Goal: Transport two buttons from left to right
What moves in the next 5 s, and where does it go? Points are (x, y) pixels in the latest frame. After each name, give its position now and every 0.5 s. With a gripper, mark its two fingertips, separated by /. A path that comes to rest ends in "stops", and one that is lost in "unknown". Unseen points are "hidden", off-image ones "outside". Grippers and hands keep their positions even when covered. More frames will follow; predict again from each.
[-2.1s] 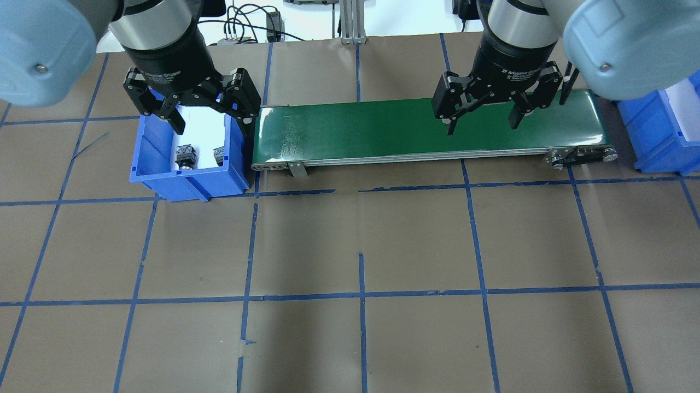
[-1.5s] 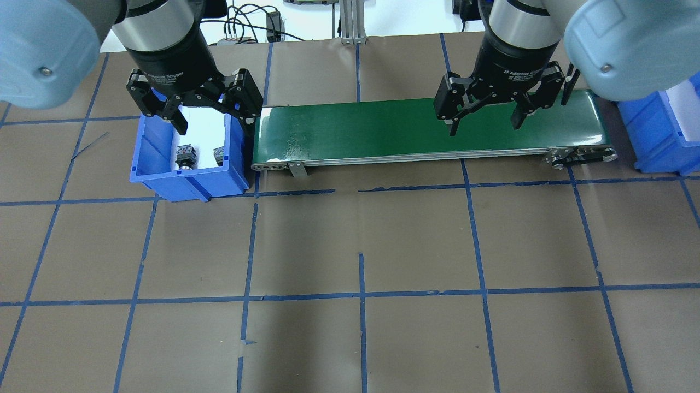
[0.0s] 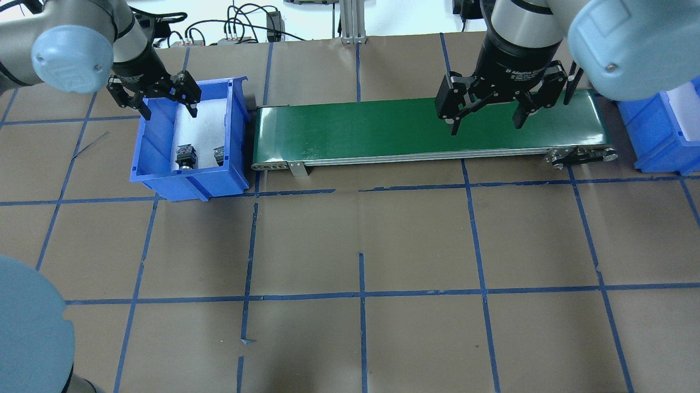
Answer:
yellow push button: (186, 159) (184, 160) (181, 161) (179, 162) (179, 162) (180, 162) (177, 146) (198, 120) (253, 116) (266, 129) (277, 135)
robot's left gripper: (152, 118)/(194, 115) (169, 138)/(207, 138) (166, 153)/(201, 153) (169, 159)/(200, 160) (169, 164)/(200, 166) (171, 165)/(194, 166) (162, 145)/(180, 146) (189, 119)/(208, 119) (252, 118)/(270, 116) (262, 140)/(278, 134) (269, 136)/(286, 134)

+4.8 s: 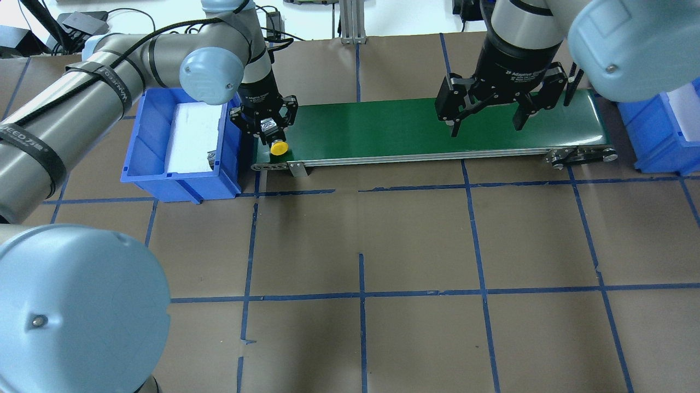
yellow push button: (275, 136) (282, 134) (288, 133) (294, 132) (299, 132) (304, 132) (310, 131) (315, 131) (320, 131) (326, 131) (332, 131)
robot's left gripper: (265, 141)/(282, 137) (273, 134)/(291, 133) (261, 121)/(292, 119) (199, 111)/(238, 106) (162, 138)/(199, 131) (178, 154)/(213, 146) (189, 161)/(223, 154) (187, 160)/(221, 153) (194, 159)/(227, 151) (193, 162)/(225, 156) (176, 158)/(210, 156)

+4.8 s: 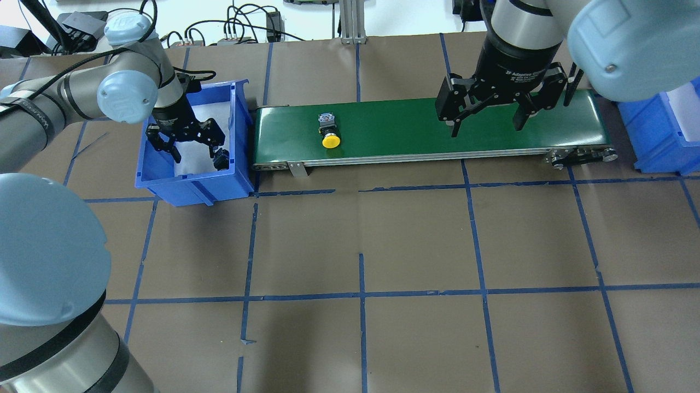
yellow push button: (329, 131) (335, 130) (340, 130) (346, 130) (351, 129) (357, 129) (364, 129) (369, 129) (374, 128) (380, 128) (386, 128)
red push button: (221, 162) (218, 164) (222, 163) (227, 163) (234, 162) (235, 162) (229, 164) (225, 161) (205, 139) (222, 114) (284, 110)
robot's left gripper: (181, 161)/(214, 158) (170, 149)/(206, 147) (187, 147)/(222, 140) (197, 156)/(231, 147) (210, 157)/(241, 144) (216, 165)/(246, 152) (223, 164)/(242, 156) (221, 159)/(235, 154) (196, 132)/(212, 127) (204, 93)/(222, 88) (277, 98)/(295, 94)

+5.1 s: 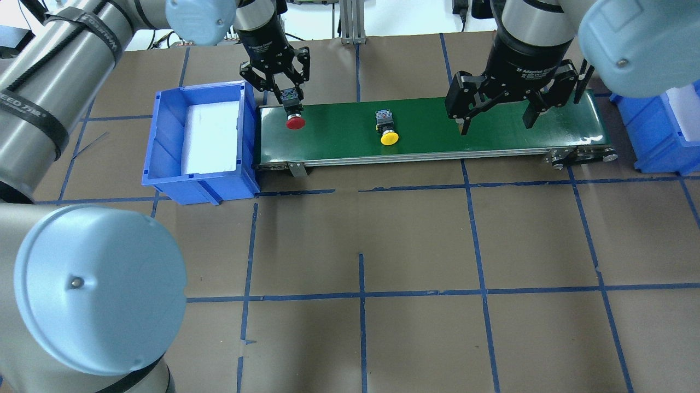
yellow push button: (387, 128) (393, 128) (399, 127) (405, 127) (411, 127) (417, 126) (423, 126) (428, 126) (434, 125) (440, 125) (447, 124)
red push button: (293, 109) (302, 124) (292, 125) (296, 128) (302, 128) (307, 128) (313, 128) (318, 128) (324, 127) (330, 127) (337, 127)
robot's left gripper: (283, 101)/(301, 97) (292, 114)/(309, 112) (284, 115)/(300, 113) (281, 113)/(302, 111) (251, 95)/(295, 90) (181, 126)/(237, 120) (160, 165)/(215, 160) (175, 156)/(230, 153) (192, 151)/(247, 151) (193, 149)/(249, 149) (178, 150)/(234, 150)

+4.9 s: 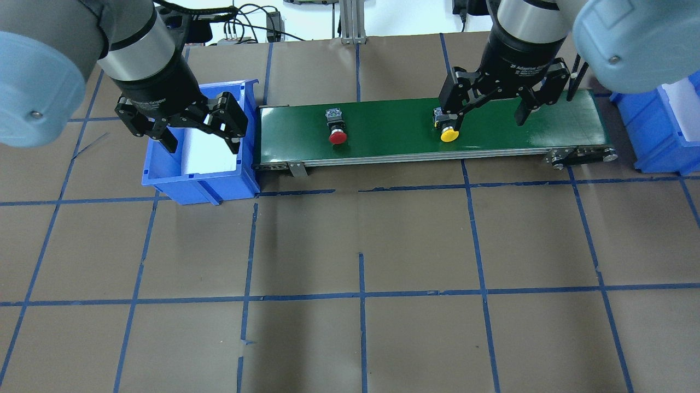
yellow push button: (446, 124) (452, 124) (458, 124) (464, 123) (469, 123) (475, 122) (481, 122) (487, 122) (492, 122) (497, 121) (503, 121)
red push button: (336, 127) (342, 126) (347, 126) (353, 125) (359, 125) (365, 125) (370, 124) (376, 124) (382, 123) (387, 123) (392, 123)
robot's left gripper: (179, 149)/(236, 149) (176, 155)/(233, 155) (178, 158)/(234, 158) (185, 163)/(240, 162) (188, 169)/(243, 168) stops
robot's right gripper: (458, 126)/(516, 121) (467, 127)/(526, 121) (506, 111)/(565, 105) (514, 91)/(562, 85) (512, 96)/(556, 90) (505, 100)/(546, 95) (501, 103)/(541, 99) (500, 103)/(540, 100) (500, 104)/(540, 100) (498, 105)/(538, 102) (489, 107)/(527, 102)

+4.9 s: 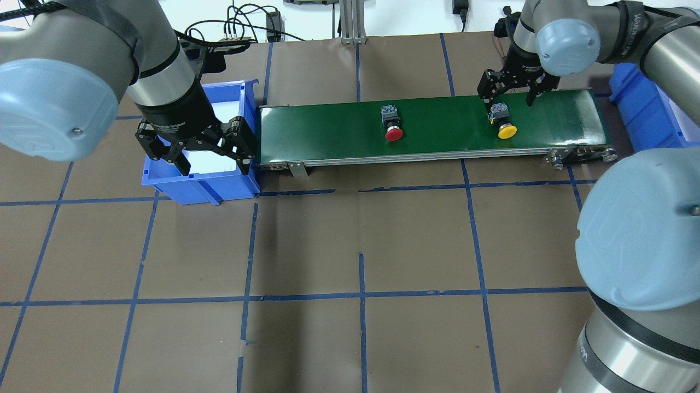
yellow push button: (502, 121) (508, 121) (556, 107) (609, 91) hidden hidden hidden (692, 127) (692, 127) hidden hidden
red push button: (392, 123) (398, 122) (404, 122) (410, 122) (416, 122) (420, 121) (426, 121) (432, 121) (438, 120) (444, 120) (449, 119)
robot's right gripper: (490, 106)/(528, 102) (491, 111)/(522, 107) (506, 109)/(523, 106) (576, 81)/(595, 78) (675, 79)/(697, 76) outside outside (685, 84)/outside (599, 65)/(646, 58) (491, 70)/(535, 68) (441, 85)/(482, 83)

